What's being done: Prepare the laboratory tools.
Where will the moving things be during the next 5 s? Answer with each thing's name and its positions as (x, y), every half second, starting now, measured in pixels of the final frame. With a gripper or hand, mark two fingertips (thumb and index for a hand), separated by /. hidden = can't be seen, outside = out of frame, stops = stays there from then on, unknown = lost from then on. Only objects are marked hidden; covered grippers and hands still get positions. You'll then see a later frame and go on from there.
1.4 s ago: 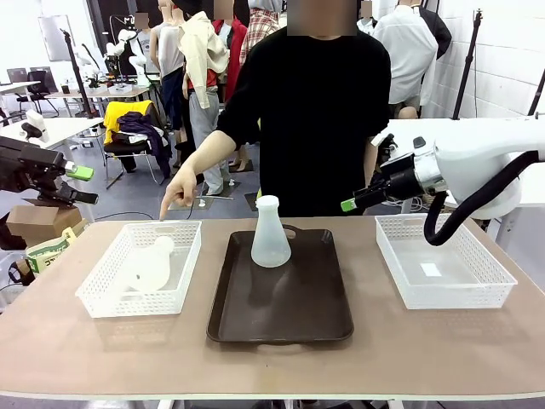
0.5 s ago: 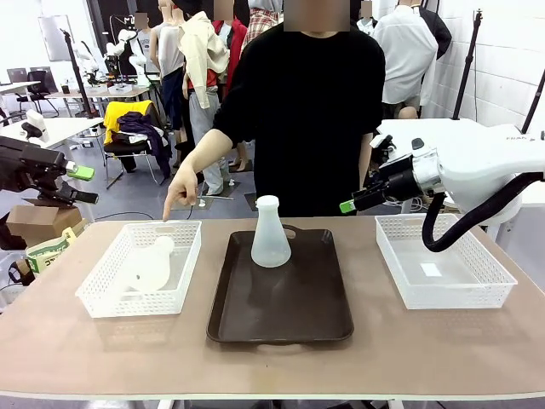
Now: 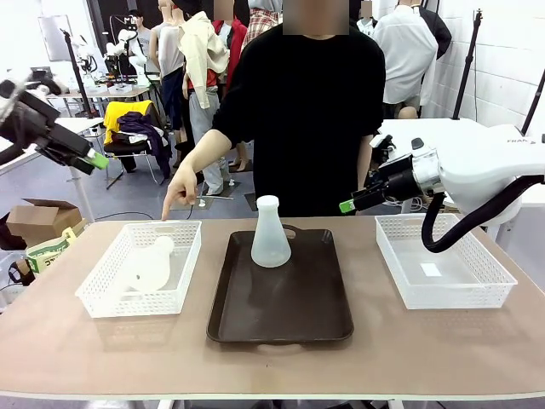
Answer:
hand on the left: (190, 204)/(164, 220) (194, 202)/(169, 218) (198, 200)/(174, 216) (203, 199)/(180, 215) (209, 202)/(185, 218) (208, 201)/(184, 217) (208, 201)/(183, 216) (216, 200)/(197, 211) (234, 203)/(224, 208) (249, 216)/(242, 224) (258, 223)/(253, 233)
robot's left gripper: (106, 164)/(94, 171) (130, 206)/(107, 202) (162, 225)/(134, 221) (173, 242)/(145, 237) (180, 244)/(151, 240) (176, 243)/(146, 242) (175, 246)/(144, 245) (172, 251)/(152, 250) (173, 252)/(156, 252) stops

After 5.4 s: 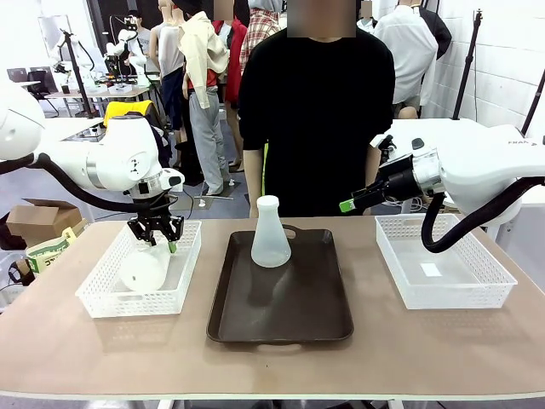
translucent white conical flask: (146, 267) (146, 267) (146, 267) (138, 257) (128, 244) (116, 231) (111, 227) (113, 227) (128, 205) (156, 166) (158, 170)
hand on the left: (258, 223)/(253, 233) (258, 223)/(253, 233) (258, 223)/(253, 233) (257, 223)/(252, 233) (258, 223)/(253, 233) (260, 222)/(255, 232) (262, 220)/(257, 231) (262, 220)/(258, 230) (259, 220)/(254, 231) (253, 222)/(248, 232) (243, 224)/(237, 235)
hand on the right: outside outside outside outside (357, 192)/(360, 202) (322, 173)/(321, 186) (299, 194)/(300, 215) (300, 198)/(302, 222) stops
robot's left gripper: (173, 252)/(157, 252) (173, 252)/(157, 252) (173, 252)/(157, 252) (171, 251)/(154, 251) (157, 231)/(139, 231) (150, 214)/(132, 214) (145, 210)/(127, 210) (146, 211)/(128, 212) (157, 183)/(141, 184) (184, 136)/(178, 140) (182, 144)/(181, 149)

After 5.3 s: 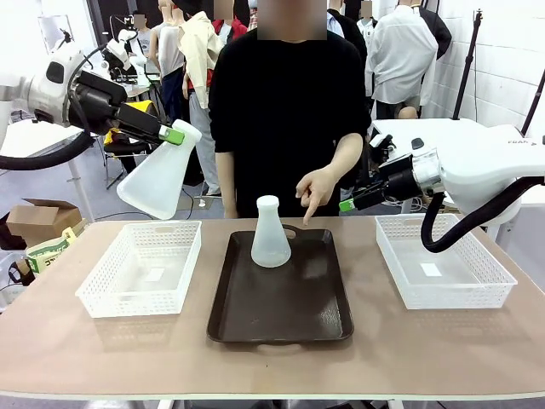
translucent white conical flask: (160, 173) (216, 191) (232, 224) (251, 240) (270, 252) (278, 262) (280, 269) (281, 276) stops
hand on the right: (298, 196)/(305, 223) (299, 197)/(307, 223) (306, 188)/(312, 213) (318, 196)/(323, 215) (331, 208)/(336, 221) (337, 213)/(341, 223) (337, 213)/(341, 224) (337, 214)/(341, 224) (337, 213)/(340, 224) (336, 204)/(339, 214) (335, 183)/(339, 192)
robot's left gripper: (184, 141)/(183, 146) (227, 158)/(232, 154) (247, 199)/(253, 192) (246, 200)/(252, 193) (268, 211)/(269, 201) (299, 257)/(297, 243) (302, 254)/(299, 241) (302, 257)/(299, 241) (291, 270)/(288, 245) (283, 270)/(281, 245) (283, 270)/(281, 246)

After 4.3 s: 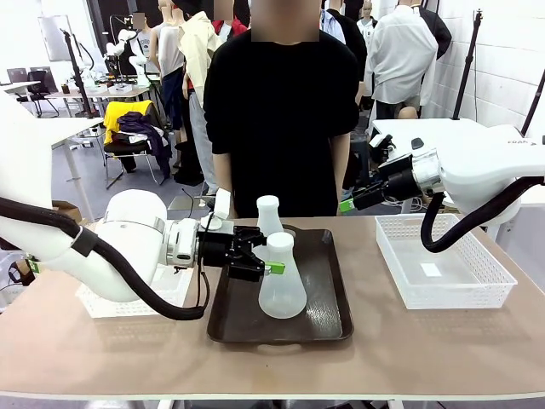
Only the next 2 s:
hand on the right: (336, 212)/(339, 223) (335, 192)/(339, 201) (334, 171)/(339, 179) (333, 158)/(339, 166) (333, 158)/(339, 166)

